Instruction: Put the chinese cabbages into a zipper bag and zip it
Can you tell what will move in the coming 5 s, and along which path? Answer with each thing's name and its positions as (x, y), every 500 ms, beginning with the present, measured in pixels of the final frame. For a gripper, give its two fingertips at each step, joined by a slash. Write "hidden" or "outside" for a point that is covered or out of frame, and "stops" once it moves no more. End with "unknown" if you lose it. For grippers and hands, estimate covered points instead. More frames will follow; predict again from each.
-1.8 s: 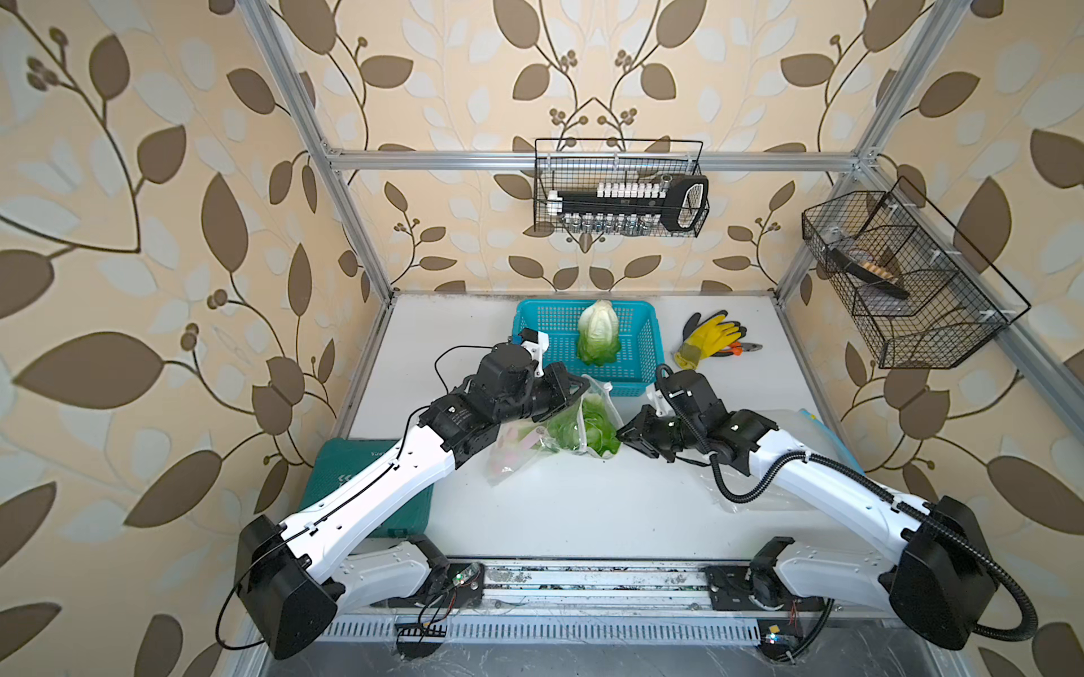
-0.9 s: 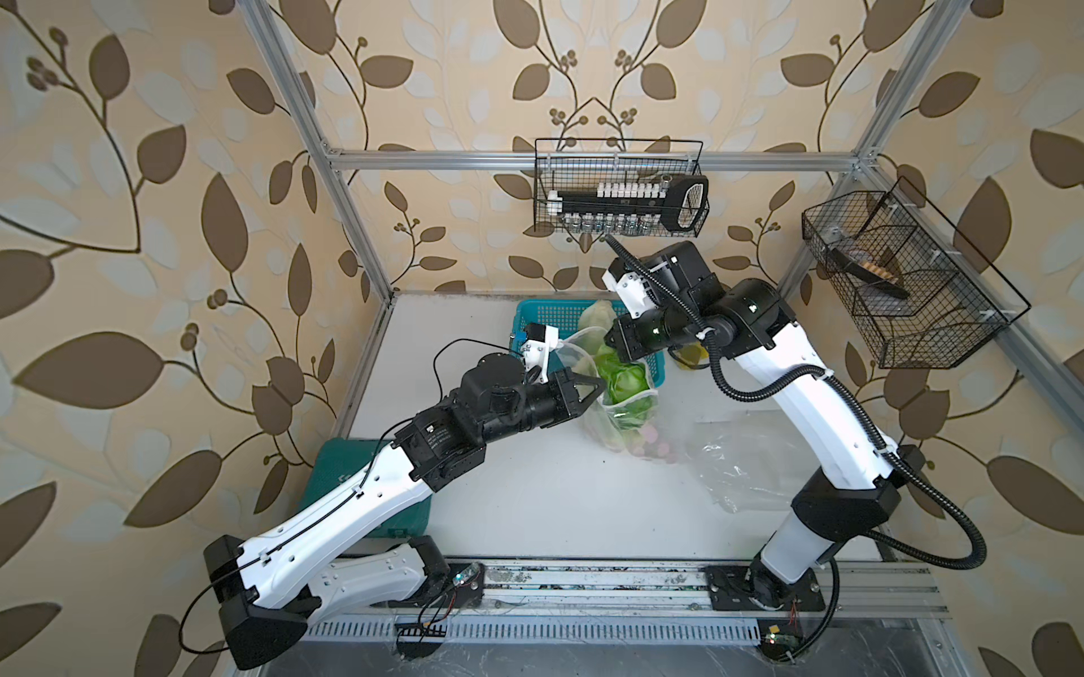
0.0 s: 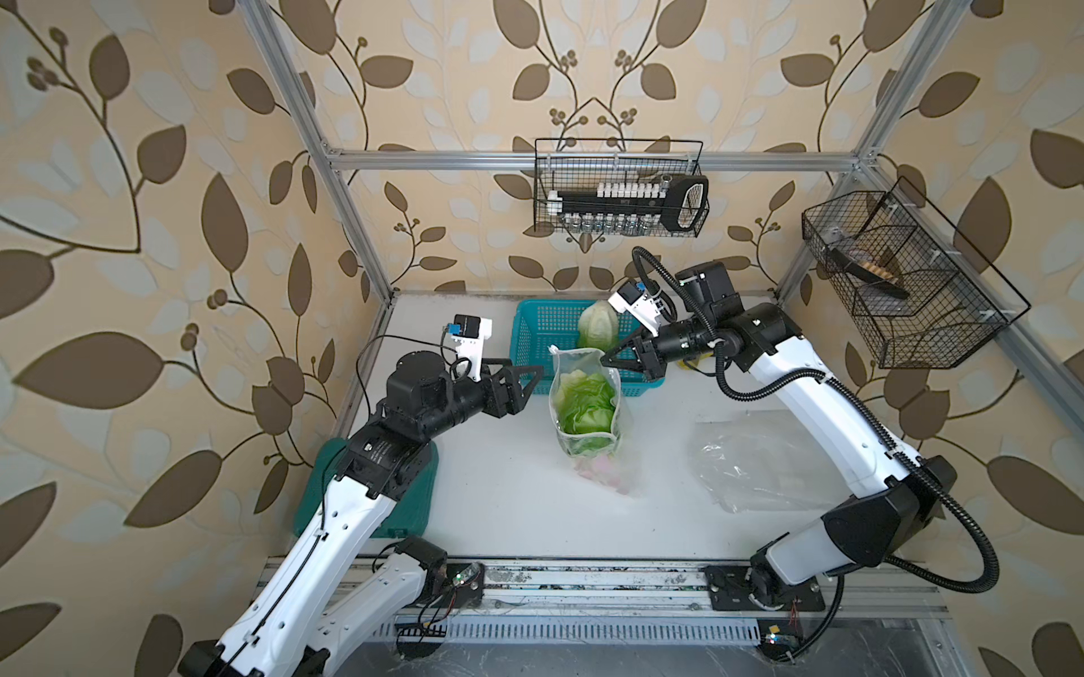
pink-dotted zipper bag: (589, 416) (589, 411) (580, 417) (576, 414) (568, 411) (561, 407) (560, 401) (576, 390) stops
chinese cabbage: (586, 401) (584, 403) (570, 408) (565, 409) (557, 410) (551, 402) (550, 393) (570, 384) (575, 368) stops
chinese cabbage: (591, 437) (591, 435) (591, 433) (590, 430) (584, 425) (574, 418) (566, 411) (571, 408) (566, 408) (569, 418) (570, 419)
robot's left gripper: (514, 363)/(543, 369) (549, 375)/(574, 370) (559, 362)/(569, 359) (552, 359)/(553, 359) (549, 357)/(550, 357) (549, 357)/(550, 357) (523, 336)/(524, 336) (537, 352)/(538, 352) (497, 329)/(530, 323) (524, 322)/(541, 318) (542, 319)/(548, 315)
robot's right gripper: (602, 361)/(602, 361) (595, 360)/(595, 359) (584, 368)/(584, 368) (605, 375)/(618, 362) (565, 486)/(591, 453) (549, 456)/(564, 447) (626, 384)/(627, 383) (636, 361)/(636, 360) (626, 347)/(626, 346) stops

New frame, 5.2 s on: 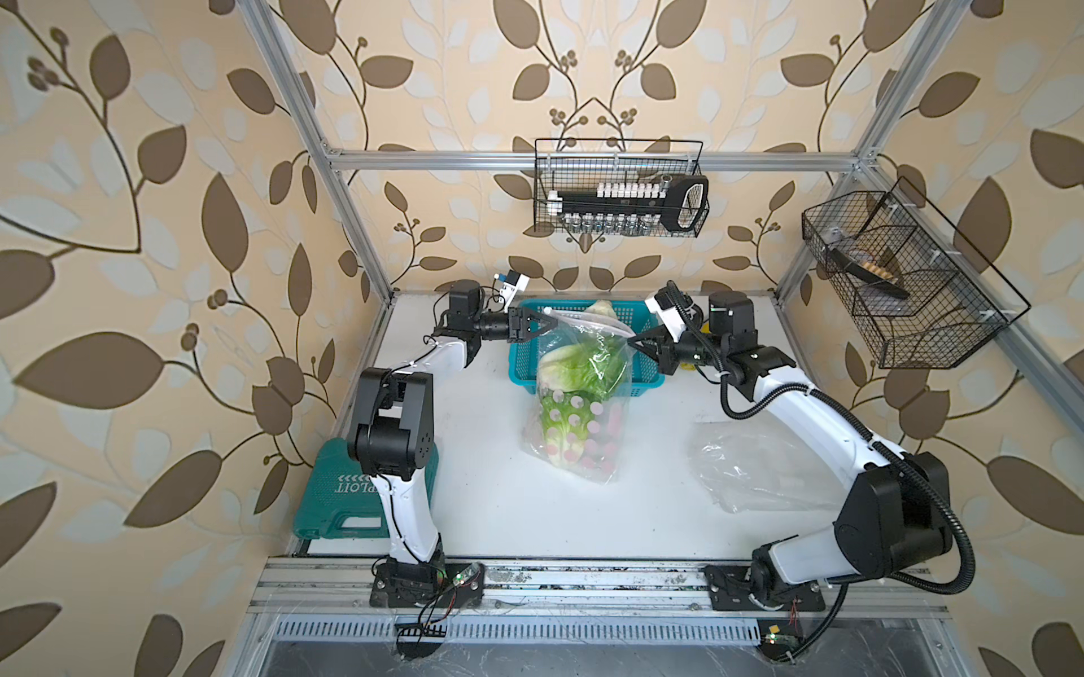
pink-dotted zipper bag: (579, 389) (586, 386) (589, 370) (594, 403) (593, 411) (593, 411) (593, 411) (585, 399) (571, 384) (556, 375) (544, 386)
chinese cabbage: (579, 369) (584, 369) (587, 367) (599, 398) (601, 406) (601, 406) (600, 405) (593, 396) (572, 381) (552, 366) (535, 364)
chinese cabbage: (571, 420) (576, 416) (572, 392) (577, 422) (578, 430) (578, 430) (578, 429) (572, 419) (561, 410) (549, 405) (540, 416)
robot's left gripper: (553, 324)/(556, 322) (553, 318)/(553, 318) (566, 332)/(566, 333) (585, 362)/(586, 363) (584, 366)/(584, 367) (583, 366)/(584, 367) (583, 364)/(583, 365) (574, 350)/(574, 351) (533, 331)/(534, 332) (507, 323)/(508, 324) (483, 329)/(484, 329)
robot's right gripper: (629, 340)/(629, 340) (637, 337)/(637, 337) (660, 343)/(668, 336) (599, 324)/(609, 308) (584, 353)/(591, 338) (586, 359)/(591, 346) (578, 358)/(580, 354) (591, 353)/(592, 351) (623, 350)/(624, 348) (628, 348)/(640, 340) (566, 403)/(593, 389)

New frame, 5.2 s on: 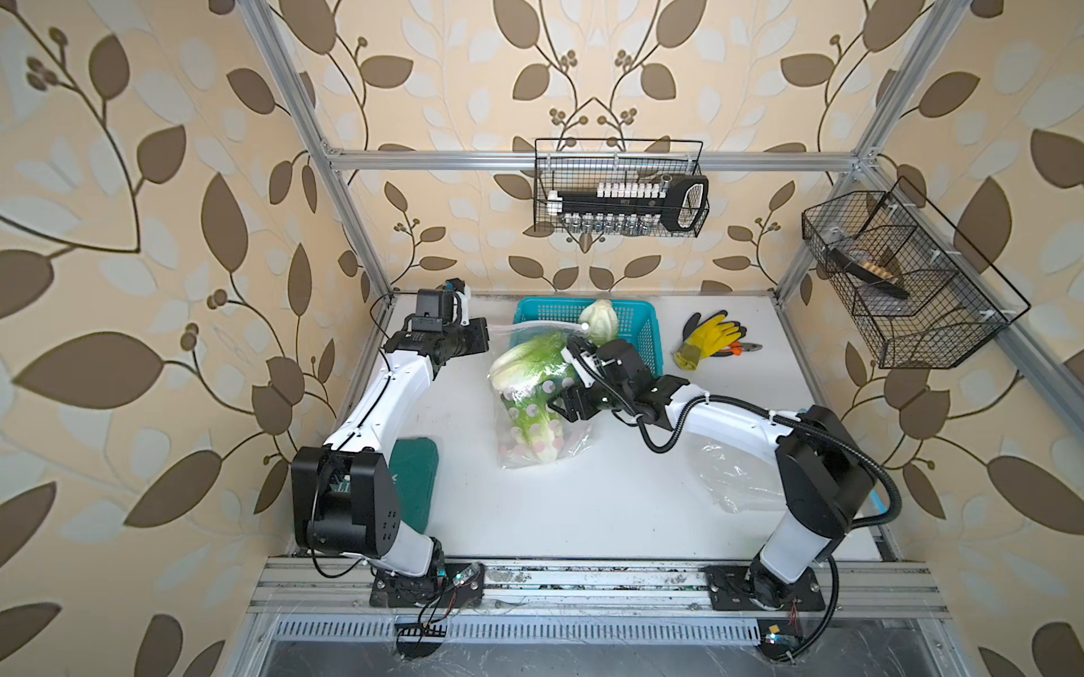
pink-dotted zipper bag: (540, 393) (471, 401) (464, 388) stops
chinese cabbage: (530, 366) (461, 367) stops
chinese cabbage: (537, 423) (461, 430) (458, 409) stops
clear bag with blue zipper: (783, 460) (783, 460) (783, 460) (783, 460) (781, 461) (778, 462) (773, 462) (743, 460) (633, 453) (629, 456) (625, 459)
robot's left gripper: (483, 334)/(484, 334) (427, 339)/(428, 338) (416, 323)/(438, 316) (453, 341)/(479, 335) (505, 354)/(532, 353) (509, 352)/(535, 351) (526, 366)/(552, 367) (518, 364)/(544, 365) (472, 341)/(501, 338) (550, 382)/(576, 386) (563, 393)/(589, 398)
robot's right gripper: (549, 403)/(571, 390) (476, 418)/(490, 412) (535, 385)/(561, 378) (720, 432)/(767, 451) (723, 472)/(737, 480) (638, 433)/(639, 433) (676, 451)/(707, 450) (657, 442)/(658, 442) (543, 455)/(564, 442) (688, 408)/(716, 416) (680, 427)/(692, 431)

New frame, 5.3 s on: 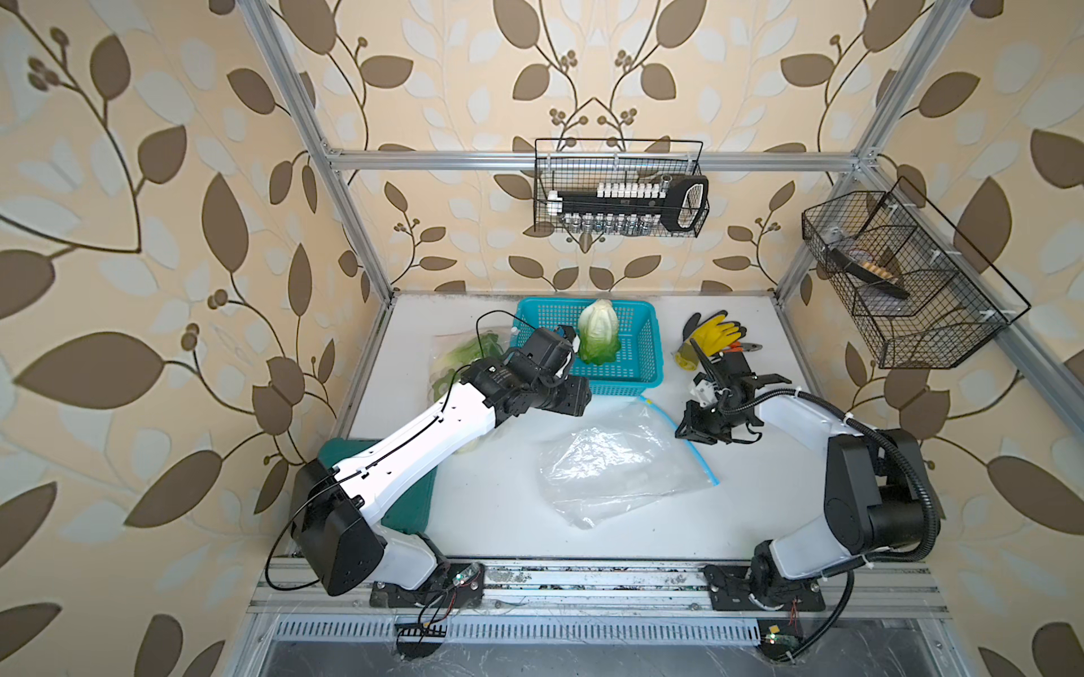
chinese cabbage: (598, 332) (598, 332) (598, 332) (598, 332) (598, 332) (598, 332) (612, 336) (607, 343) (576, 355) (572, 358) (582, 350)
clear bag with blue zipper: (623, 460) (594, 460) (573, 426) (558, 435) (552, 430) (549, 421) (544, 415) (535, 407) stops
robot's left gripper: (564, 393)/(590, 398) (555, 381)/(581, 385) (559, 369)/(584, 367) (562, 390)/(581, 390) (553, 391)/(554, 391) (548, 387)/(549, 387) (543, 384)/(544, 384) (528, 377)/(529, 377) (525, 377)/(527, 377) (532, 382)/(533, 382) (536, 384)/(537, 384)
robot's right gripper: (676, 435)/(682, 437) (647, 429)/(647, 429) (581, 406)/(581, 406) (566, 408)/(566, 407) (606, 347)/(625, 345) (589, 334)/(625, 330) (597, 329)/(611, 323) (611, 331)/(620, 325) (552, 360)/(581, 337) (592, 338)/(619, 343) (576, 354)/(581, 356)

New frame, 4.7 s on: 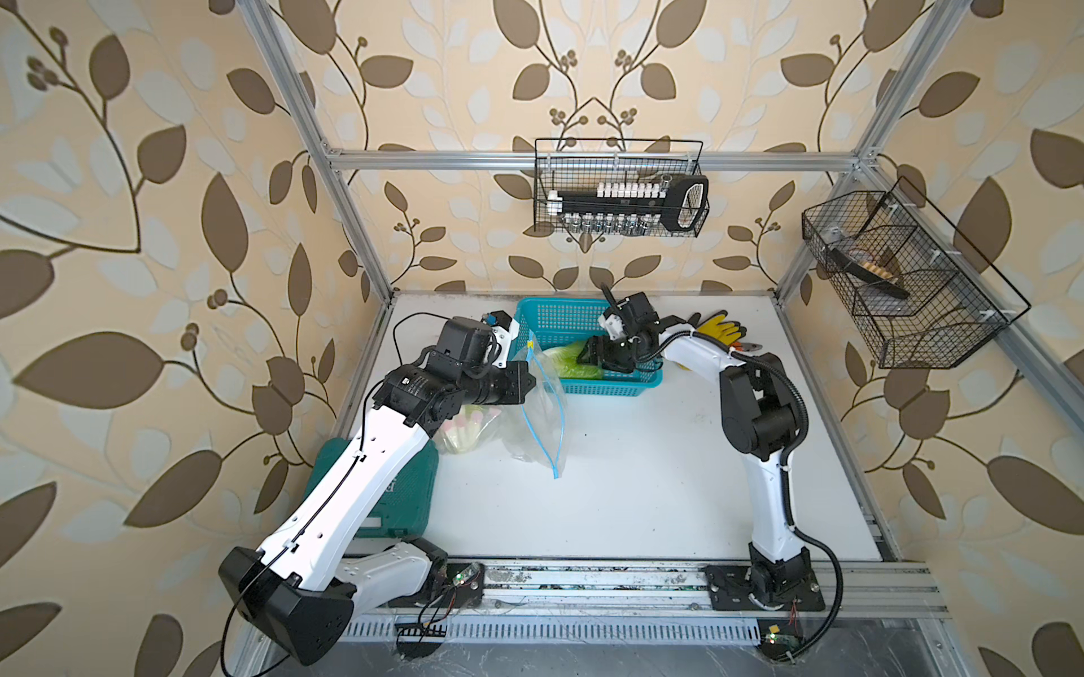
chinese cabbage: (571, 359) (590, 345) (605, 339) (608, 368) (624, 378) (623, 379) (603, 377) (598, 369) (599, 369) (603, 362) (611, 363)
clear bag with blue zipper: (525, 406) (530, 406) (535, 406) (544, 403) (557, 403) (568, 396) (562, 385) (555, 378) (557, 377) (574, 377) (601, 374)
robot's left gripper: (534, 383)/(535, 383) (535, 385)/(537, 385) (547, 382)/(548, 382) (564, 374)/(565, 374) (574, 370)/(575, 370) (605, 377)/(606, 377) (598, 362)/(599, 362) (586, 344)/(586, 344) (586, 344)/(587, 344) (583, 344)/(584, 343) (576, 326)/(577, 325)
robot's right gripper: (579, 360)/(602, 365) (579, 350)/(581, 350) (632, 330)/(633, 330) (639, 356)/(639, 356) (651, 372)/(651, 372) (632, 378)/(633, 378) (599, 386)/(606, 385) (633, 389)/(643, 385) (616, 414)/(629, 407) (619, 397)/(620, 397) (641, 351)/(641, 351)

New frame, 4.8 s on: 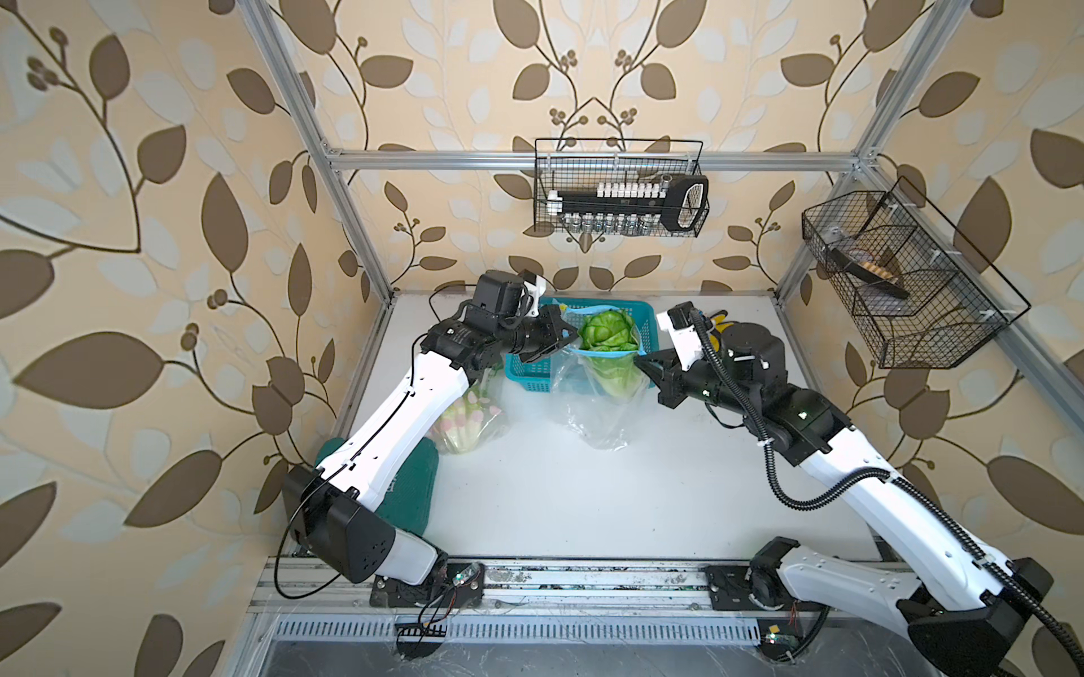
chinese cabbage: (611, 352) (611, 378) (614, 396) (620, 402) (622, 404) (618, 406) (601, 405) stops
robot's left gripper: (578, 334)/(579, 334) (575, 337)/(576, 336) (566, 349)/(585, 338) (527, 328)/(549, 333) (560, 327)/(569, 333) (565, 327)/(566, 328) (584, 341)/(584, 341) stops
robot's right gripper: (635, 360)/(635, 360) (639, 354)/(639, 353) (660, 338)/(660, 337) (663, 324)/(664, 324) (662, 320)/(662, 320) (662, 317)/(665, 316) (605, 312)/(615, 296) (585, 337)/(589, 330) stops

